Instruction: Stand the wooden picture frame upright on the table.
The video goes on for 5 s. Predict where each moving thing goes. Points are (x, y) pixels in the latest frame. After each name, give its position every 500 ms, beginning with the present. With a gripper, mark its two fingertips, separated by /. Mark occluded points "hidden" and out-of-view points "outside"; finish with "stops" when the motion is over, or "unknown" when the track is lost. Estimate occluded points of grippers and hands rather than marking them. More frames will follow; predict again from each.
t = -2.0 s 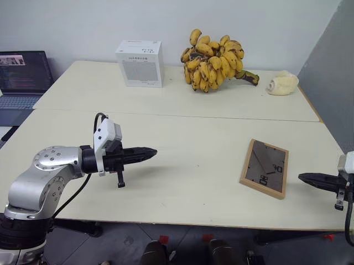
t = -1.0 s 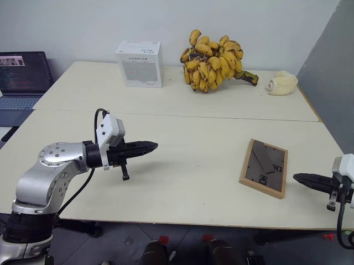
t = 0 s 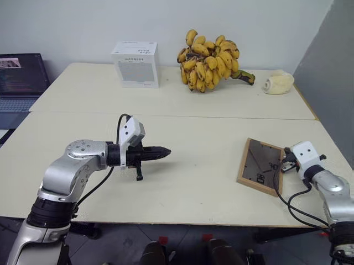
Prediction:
wooden picture frame: (261, 167) (247, 166) (243, 167) (227, 163) (211, 160) (206, 162) (206, 162) (206, 162) (206, 162) (196, 162) (195, 157)
left gripper: (171, 152)/(170, 151) (176, 150)/(176, 149) (175, 151)/(175, 150) (175, 150)/(174, 149) (175, 149)/(174, 148) (167, 150)/(166, 149) (168, 158)/(166, 158) (179, 166)/(176, 167) (188, 171)/(184, 173) (192, 169)/(186, 172) (191, 164)/(185, 167)
right gripper: (284, 150)/(285, 148) (262, 145)/(264, 143) (276, 148)/(277, 146) (251, 149)/(253, 147) (227, 150)/(228, 148) (221, 151)/(222, 149) (241, 152)/(242, 151) (239, 156)/(240, 154) (230, 160)/(231, 158) (212, 158)/(213, 156) (211, 158)/(212, 156)

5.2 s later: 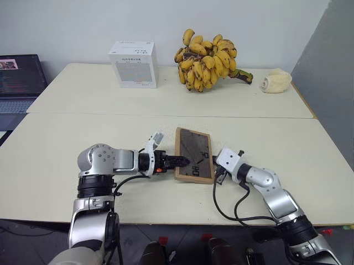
wooden picture frame: (194, 156) (193, 141) (189, 119) (197, 112) (203, 107) (201, 104) (200, 103) (198, 106) (190, 124) (186, 127) (186, 133)
left gripper: (190, 161)/(185, 165) (188, 150)/(183, 151) (183, 134)/(177, 131) (190, 128)/(184, 124) (195, 123)/(189, 118) (193, 119)/(187, 115) (192, 117)/(186, 113) (190, 120)/(184, 118) (183, 137)/(178, 138) (178, 139)/(173, 141) (178, 143)/(173, 145)
right gripper: (210, 157)/(211, 156) (218, 137)/(223, 132) (228, 104)/(241, 92) (205, 99)/(217, 89) (193, 97)/(206, 89) (199, 102)/(213, 95) (209, 118)/(224, 105) (223, 129)/(234, 118) (237, 112)/(230, 131) (215, 110)/(210, 123) (209, 113)/(208, 123)

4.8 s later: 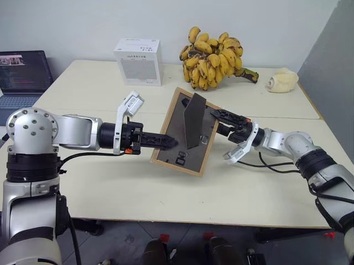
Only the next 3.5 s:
wooden picture frame: (186, 132) (185, 134) (185, 132) (184, 136) (167, 120) (168, 120) (173, 132) (178, 144)
left gripper: (178, 142)/(174, 144) (178, 144)/(173, 145) (178, 142)/(173, 144) (171, 136)/(161, 129) (136, 164)/(124, 150) (134, 160)/(121, 146) (137, 158)/(124, 143) (139, 156)/(127, 141)
right gripper: (210, 112)/(209, 124) (207, 113)/(207, 121) (209, 112)/(209, 121) (206, 114)/(206, 123) (191, 115)/(190, 126) (185, 134)/(183, 137) (183, 153)/(184, 148) (180, 172)/(186, 158)

